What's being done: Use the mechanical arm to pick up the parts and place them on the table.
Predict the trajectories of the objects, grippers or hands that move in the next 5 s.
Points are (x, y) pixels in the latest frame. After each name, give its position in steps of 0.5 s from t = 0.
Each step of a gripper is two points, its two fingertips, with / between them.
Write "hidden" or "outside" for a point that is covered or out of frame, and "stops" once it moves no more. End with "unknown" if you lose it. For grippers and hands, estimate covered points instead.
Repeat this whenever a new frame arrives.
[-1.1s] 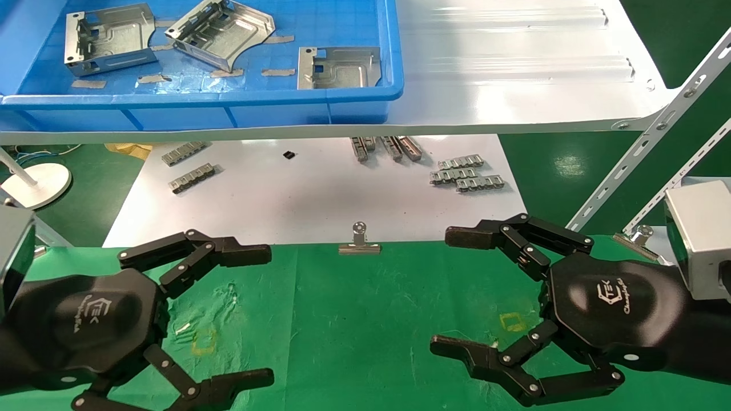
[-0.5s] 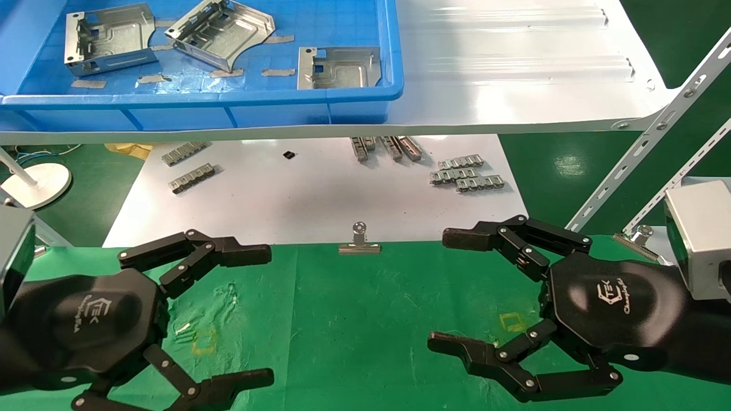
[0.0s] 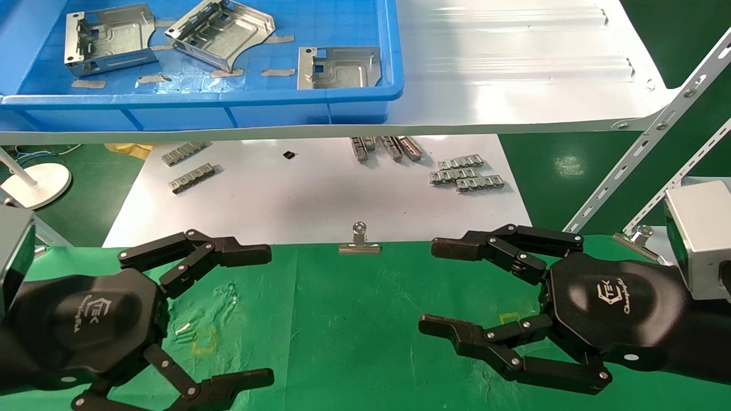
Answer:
silver stamped metal bracket: (222, 32) (222, 32) (222, 32) (222, 32) (222, 32) (222, 32) (222, 32) (221, 22) (220, 5) (243, 38) (231, 227)
robot's left gripper: (268, 364)/(268, 264) (268, 364)/(268, 264) (268, 363)/(267, 262) (252, 186)/(232, 117) (254, 9)/outside (238, 21)/outside (226, 28)/(190, 5) (217, 21)/(197, 8) outside (233, 7)/outside (232, 209)/(231, 199)
robot's right gripper: (465, 316)/(469, 255) (458, 296)/(461, 269) (457, 285)/(458, 279) (457, 284)/(458, 280) (457, 284)/(458, 280) (457, 284)/(458, 280) (457, 284)/(458, 280) (458, 291)/(459, 274) (462, 310)/(466, 259) (471, 326)/(475, 249) (474, 331)/(478, 246)

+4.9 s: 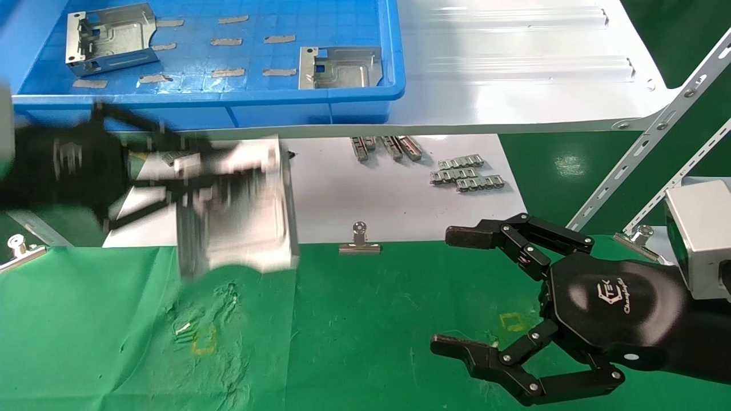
silver stamped metal bracket: (235, 207) (204, 360) (203, 339) (211, 335) stops
robot's left gripper: (231, 178)/(230, 167) (215, 309)/(217, 300) (211, 308)/(212, 299) (206, 289)/(207, 274) (215, 262)/(208, 229) (220, 270)/(209, 221) (239, 272)/(226, 216) (253, 283)/(242, 219) (263, 318)/(256, 237) (269, 372)/(269, 269) (269, 371)/(268, 268)

